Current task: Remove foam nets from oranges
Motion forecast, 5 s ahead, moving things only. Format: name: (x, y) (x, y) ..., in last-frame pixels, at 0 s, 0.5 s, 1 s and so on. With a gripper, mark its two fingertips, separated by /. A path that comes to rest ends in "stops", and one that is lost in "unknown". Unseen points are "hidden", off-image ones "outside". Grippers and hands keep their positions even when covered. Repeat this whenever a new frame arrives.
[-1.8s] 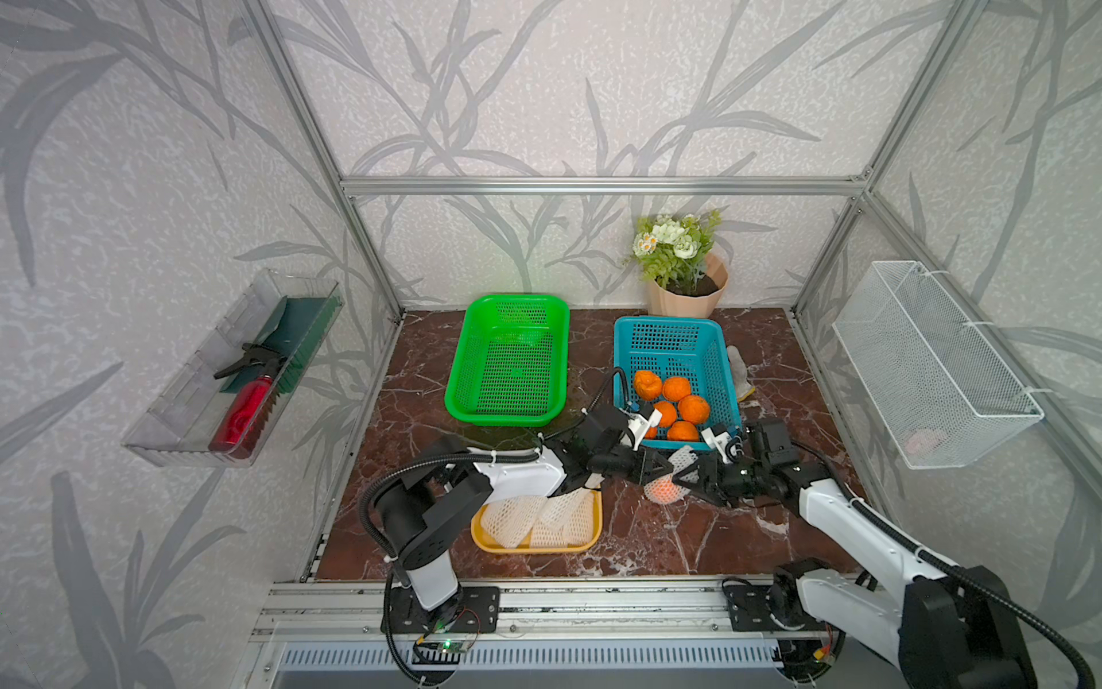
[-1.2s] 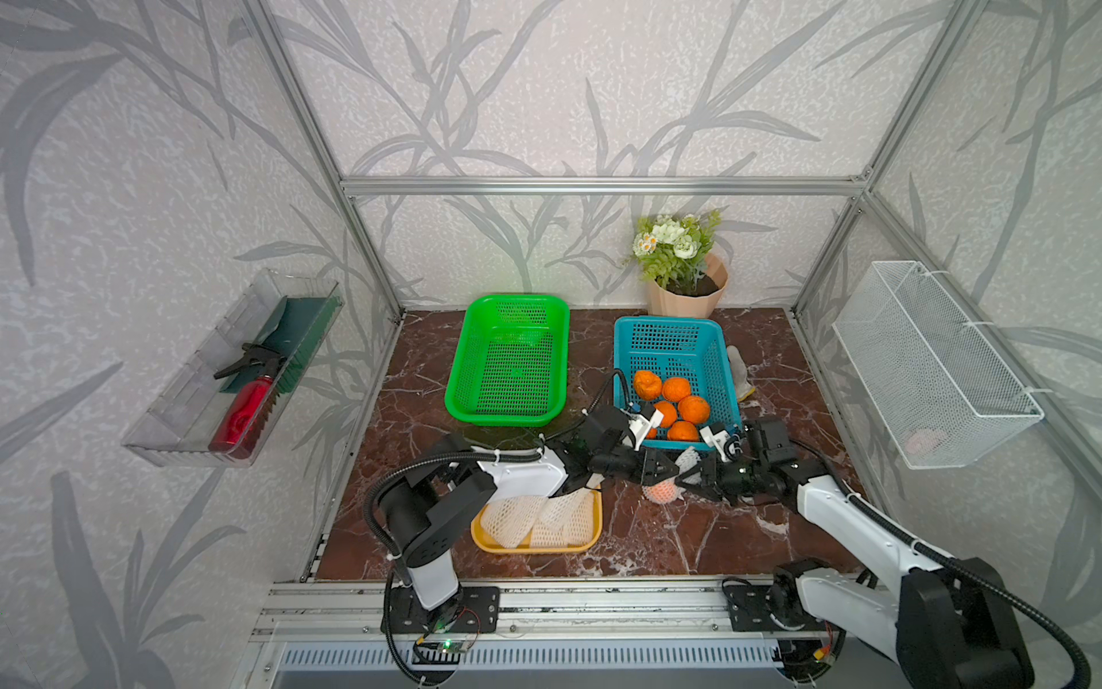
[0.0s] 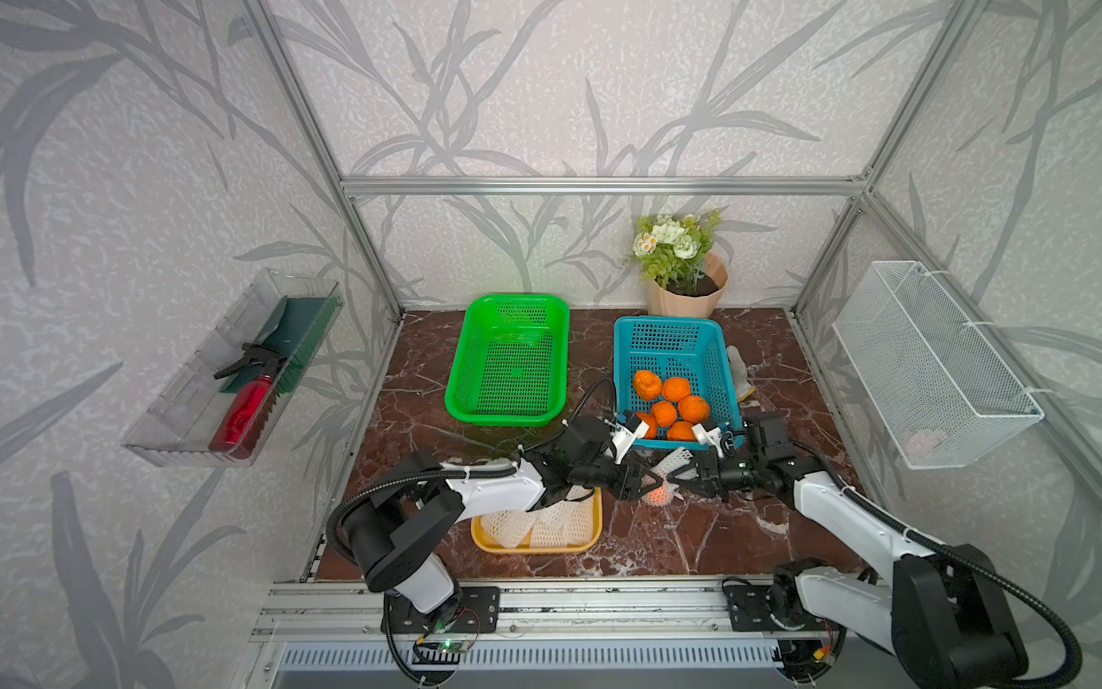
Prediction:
left gripper: (663, 477)/(651, 491) (663, 474)/(654, 486) (667, 467)/(660, 477) (673, 469)/(666, 477) stops

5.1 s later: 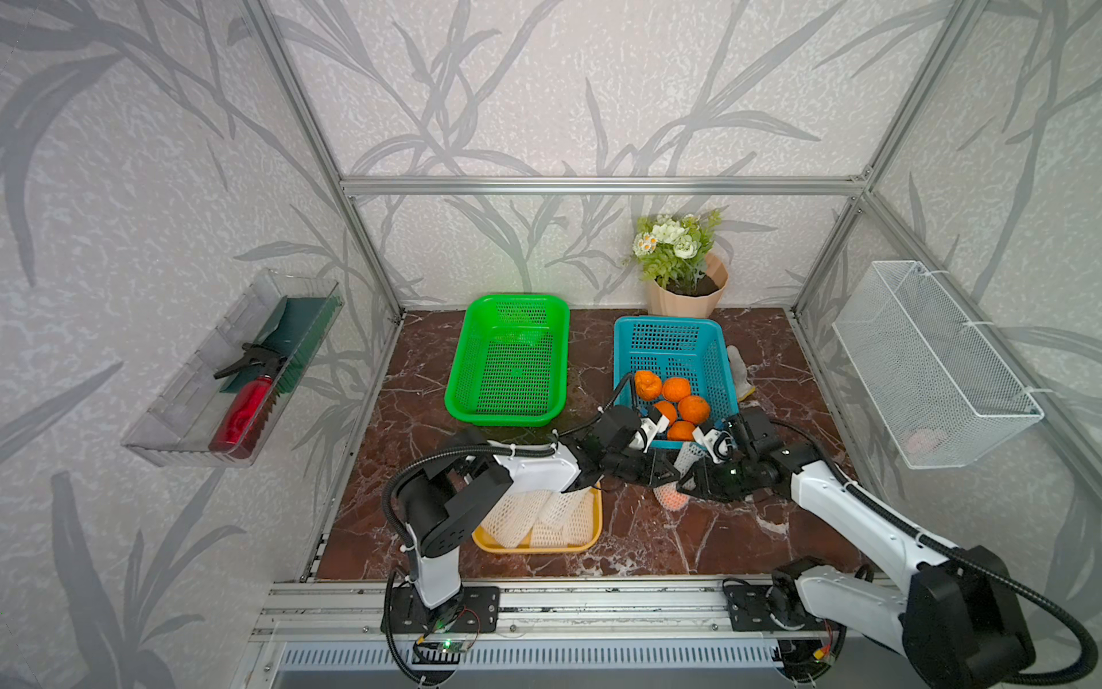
left gripper: (680, 472)/(673, 481) (679, 469)/(672, 479) (679, 466)/(672, 477) (673, 481)/(663, 496) (671, 486)/(660, 501) (672, 481)/(661, 497) (672, 478)/(661, 495) (674, 478)/(663, 494) (676, 479)/(666, 494) stops

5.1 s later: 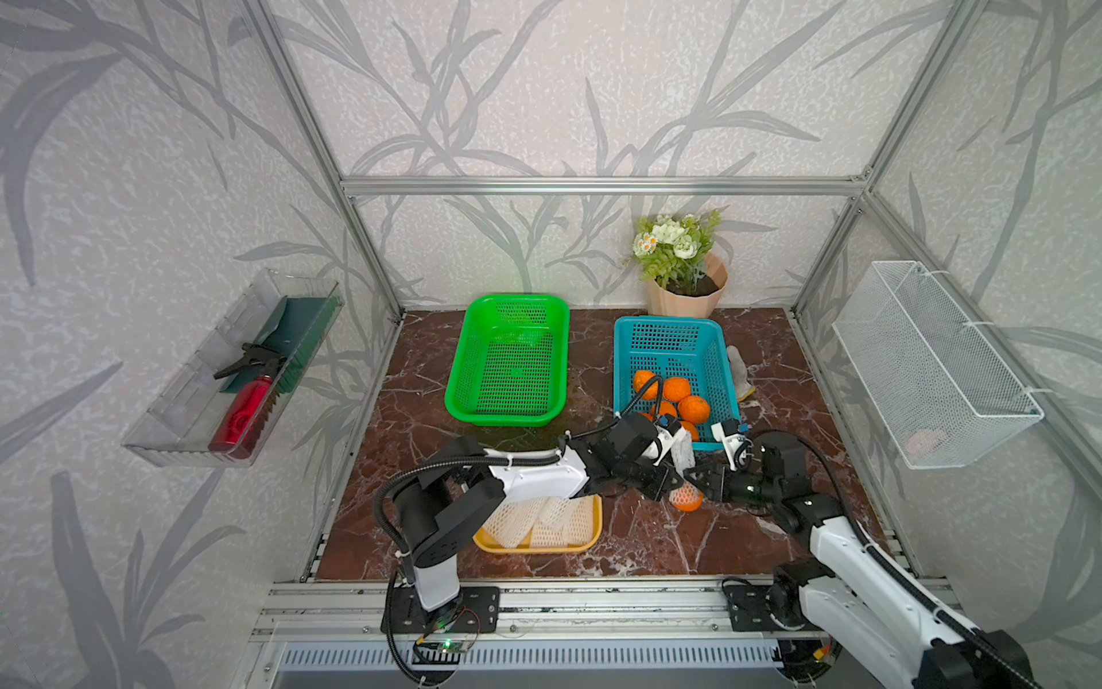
white foam net: (682, 463) (680, 456) (665, 434) (585, 458) (536, 493) (531, 506) stops
left gripper: (682, 477)/(673, 489) (675, 469)/(668, 481) (661, 451)/(653, 465) (588, 473)/(580, 492) (544, 503)/(532, 520) (554, 503)/(537, 515) (565, 466)/(559, 488) (558, 440)/(553, 465) stops
right gripper: (685, 470)/(692, 484) (692, 469)/(697, 484) (704, 484)/(706, 498) (684, 483)/(682, 500) (678, 482)/(675, 501) (672, 484)/(669, 504) (665, 484)/(664, 505) (662, 481)/(660, 502) (663, 475)/(661, 497) (668, 473)/(665, 493) (680, 479)/(675, 500)

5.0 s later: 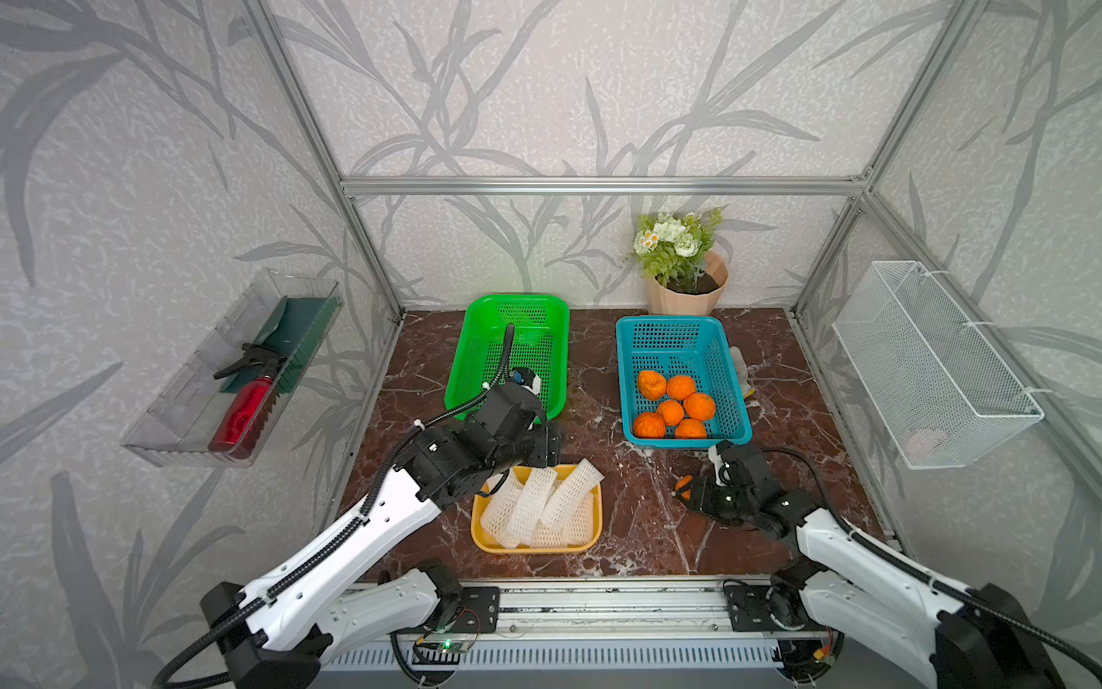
orange: (689, 491) (699, 460) (670, 410) stops
left gripper: (561, 434)/(556, 460) (551, 432)/(548, 458) (513, 432)/(513, 463) (497, 430)/(498, 455) (480, 428)/(483, 446) (472, 424)/(476, 438) (477, 418)/(481, 432) (479, 417)/(482, 431) stops
right gripper: (680, 479)/(675, 500) (691, 453)/(694, 475) (661, 398)/(663, 420) (686, 398)/(687, 422) (712, 398)/(712, 423) (727, 397)/(727, 423) (728, 394)/(727, 420) (728, 394)/(727, 420) (725, 397)/(723, 422) (713, 403)/(710, 428) (725, 396)/(720, 424)

